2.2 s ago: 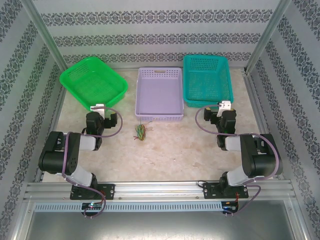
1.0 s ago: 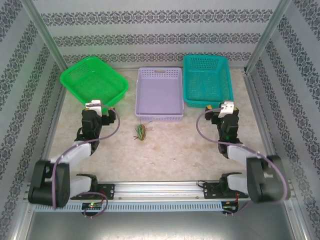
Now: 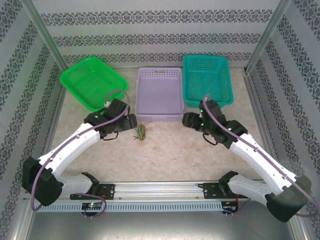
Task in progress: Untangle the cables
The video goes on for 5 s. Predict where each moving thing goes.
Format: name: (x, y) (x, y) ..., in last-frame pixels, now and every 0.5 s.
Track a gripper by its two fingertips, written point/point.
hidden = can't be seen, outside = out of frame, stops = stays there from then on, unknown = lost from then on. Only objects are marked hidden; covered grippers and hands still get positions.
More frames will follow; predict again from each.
multicolored cable bundle: (141, 132) (141, 132) hidden (147, 140) (148, 141) (151, 142) (160, 137) (170, 127) (171, 127) (172, 128) (174, 129)
robot's left gripper: (115, 126)/(132, 121) (127, 136)/(141, 136) (140, 134)/(144, 135) (145, 144)/(145, 144) (145, 148)/(145, 148) (144, 150)/(145, 150) (159, 137)/(159, 137) (167, 131)/(167, 131) (168, 131)/(168, 131) (169, 134)/(169, 134) (170, 128)/(170, 128)
robot's right gripper: (186, 118)/(198, 121) (174, 129)/(186, 131) (174, 128)/(186, 131) (173, 129)/(182, 132) (161, 125)/(161, 125) (154, 116)/(158, 119) (174, 125)/(181, 131) (173, 129)/(178, 134) (175, 125)/(181, 132) (174, 125)/(179, 132) (179, 126)/(179, 126)

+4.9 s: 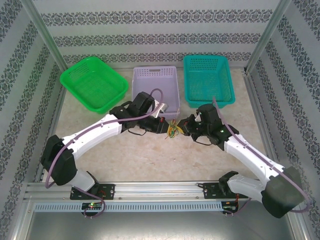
multicolored cable bundle: (173, 129) (178, 126) (179, 123) (178, 127) (177, 126) (175, 124) (176, 126) (176, 125) (183, 120) stops
robot's left gripper: (169, 130)/(169, 130) (165, 123)/(172, 122) (171, 114)/(181, 112) (175, 123)/(181, 122) (174, 122)/(174, 122) (169, 120)/(169, 120) (172, 121)/(172, 121) (172, 120)/(173, 120) (174, 119)/(185, 121) (177, 126)/(184, 131) (176, 123)/(184, 128)
robot's right gripper: (177, 126)/(177, 127) (186, 125)/(186, 125) (182, 118)/(183, 118) (182, 121)/(183, 122) (188, 123)/(188, 123) (188, 120)/(191, 127) (182, 113)/(187, 123) (184, 117)/(185, 119) (187, 115)/(187, 115) stops

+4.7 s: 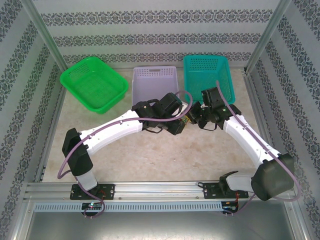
multicolored cable bundle: (184, 121) (184, 121) (180, 125) (177, 125) (177, 122) (178, 121) (177, 114) (175, 113) (173, 117) (168, 118) (159, 112)
robot's left gripper: (178, 126)/(181, 128) (177, 124)/(182, 127) (175, 125)/(175, 125) (173, 121)/(173, 121) (175, 121)/(175, 121) (173, 119)/(173, 119) (164, 113)/(165, 112) (156, 100)/(170, 95) (163, 117)/(172, 113) (161, 108)/(162, 108) (138, 98)/(138, 97)
robot's right gripper: (185, 116)/(186, 117) (185, 116)/(185, 117) (187, 114)/(189, 120) (188, 118)/(192, 127) (180, 119)/(183, 123) (186, 122)/(186, 122) (187, 119)/(187, 119) (184, 111)/(184, 111) (181, 114)/(181, 114) (185, 118)/(185, 118) (198, 139)/(198, 139)

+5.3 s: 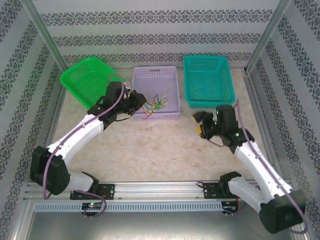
multicolored cable bundle: (155, 104) (161, 112) (167, 119) (166, 123) (169, 123) (171, 121) (173, 120) (177, 121) (177, 124) (177, 123) (183, 123)
robot's left gripper: (146, 100)/(146, 100) (166, 108)/(166, 108) (165, 108)/(166, 109) (154, 114)/(155, 114) (154, 123)/(155, 121) (149, 115)/(156, 104) (154, 123)/(156, 120) (165, 123)/(168, 122) (160, 123)/(165, 123) (163, 122)/(168, 121) (165, 121)/(165, 121)
robot's right gripper: (193, 118)/(195, 128) (168, 106)/(177, 120) (172, 115)/(174, 119) (176, 114)/(176, 115) (178, 122)/(178, 122) (182, 112)/(182, 112) (188, 113)/(188, 113) (185, 117)/(185, 117) (187, 119)/(187, 120) stops

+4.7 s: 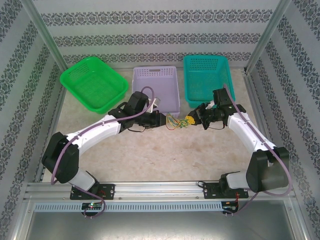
multicolored cable bundle: (177, 122) (188, 124) (193, 128) (182, 127) (181, 128) (180, 128) (189, 123) (194, 121) (185, 121) (179, 119) (174, 116)
robot's left gripper: (166, 123)/(167, 122) (155, 119)/(155, 119) (145, 120)/(149, 118) (168, 129)/(173, 129) (160, 130)/(167, 132) (167, 131)/(167, 131) (162, 125)/(162, 125) (144, 119)/(146, 119) (171, 123)/(176, 107) (174, 127)/(175, 120) (170, 127)/(170, 126)
robot's right gripper: (186, 119)/(186, 119) (197, 121)/(197, 121) (204, 124)/(204, 125) (192, 121)/(192, 121) (190, 122)/(191, 122) (190, 122)/(190, 122) (196, 117)/(197, 117) (209, 115)/(210, 115) (195, 114)/(195, 114) (190, 116)/(191, 116) (195, 126)/(195, 127)

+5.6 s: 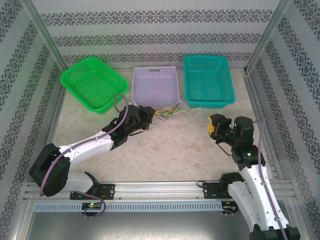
multicolored cable bundle: (167, 113) (169, 114) (170, 116) (168, 117) (165, 118) (162, 120) stops
robot's left gripper: (155, 111)/(155, 110) (158, 108)/(159, 107) (158, 109)/(159, 108) (159, 110)/(160, 110) (160, 110)/(161, 110) (150, 111)/(151, 111) (148, 114)/(148, 114) (148, 114)/(148, 114) (149, 115)/(150, 114) (151, 115)/(152, 114) (153, 116)/(153, 116)
robot's right gripper: (208, 117)/(208, 125) (186, 111)/(188, 114) (182, 118)/(184, 121) (182, 116)/(183, 119) (182, 118)/(182, 118) (204, 115)/(204, 115) (180, 122)/(181, 124) (171, 119)/(172, 121) (171, 124)/(172, 126) (172, 121)/(173, 123) (179, 116)/(180, 120)

